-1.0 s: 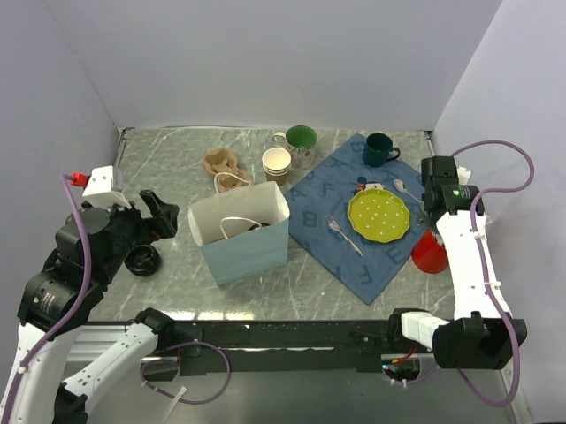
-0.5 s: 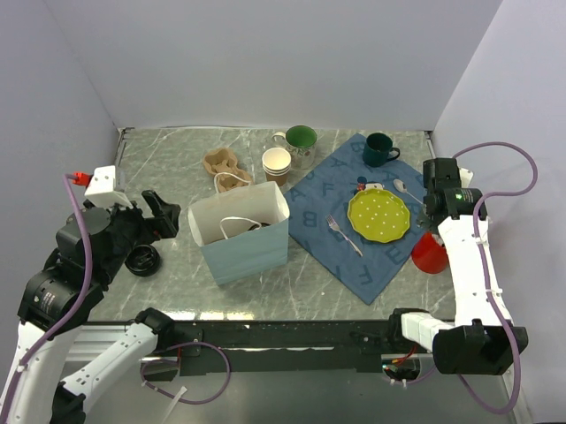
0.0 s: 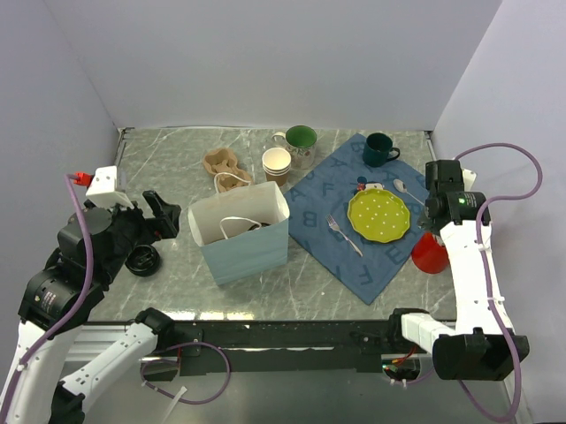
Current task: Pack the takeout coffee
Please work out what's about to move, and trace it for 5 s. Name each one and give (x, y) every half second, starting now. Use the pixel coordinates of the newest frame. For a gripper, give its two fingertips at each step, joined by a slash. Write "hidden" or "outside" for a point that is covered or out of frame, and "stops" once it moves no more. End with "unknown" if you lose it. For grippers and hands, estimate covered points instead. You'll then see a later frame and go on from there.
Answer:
white wrapped straw: hidden hidden hidden hidden (441, 227) (451, 213) (435, 162) (334, 157) (259, 170) (259, 170) (232, 204)
robot's left gripper: (142, 210)/(178, 206) (141, 211)/(177, 207) (141, 211)/(177, 207) (140, 211)/(176, 207) (140, 211)/(176, 207) (140, 210)/(176, 206) (140, 208)/(176, 204) (138, 197)/(175, 191) (136, 198)/(173, 191) (137, 199)/(173, 191) (134, 203)/(171, 195)
robot's right gripper: (434, 230)/(435, 231) (432, 230)/(434, 231) (430, 230)/(433, 231) (433, 224)/(433, 224) (445, 212)/(445, 212) (479, 189)/(479, 189) (477, 159)/(477, 159) (319, 150)/(319, 150) (291, 178)/(291, 178) (288, 177)/(288, 177) (258, 209)/(258, 209)

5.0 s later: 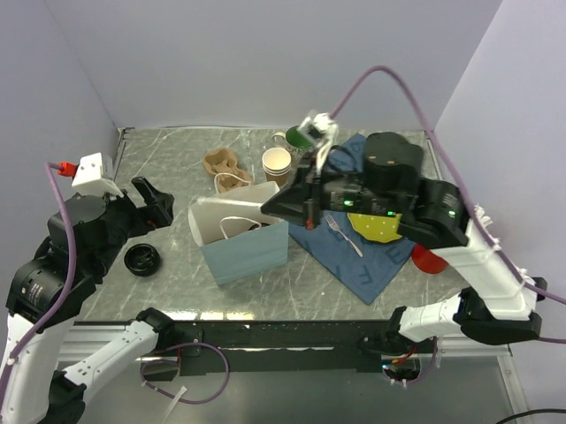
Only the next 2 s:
white wrapped straw: (232, 202) (230, 224) (241, 235) (240, 233) (238, 231)
robot's left gripper: (135, 203)/(171, 195) (133, 205)/(169, 195) (131, 204)/(168, 196) (135, 202)/(172, 194) (163, 180)/(195, 181)
robot's right gripper: (261, 207)/(261, 207) (242, 215)/(245, 213) (245, 209)/(262, 195) (267, 205)/(296, 186) (292, 195)/(325, 182)

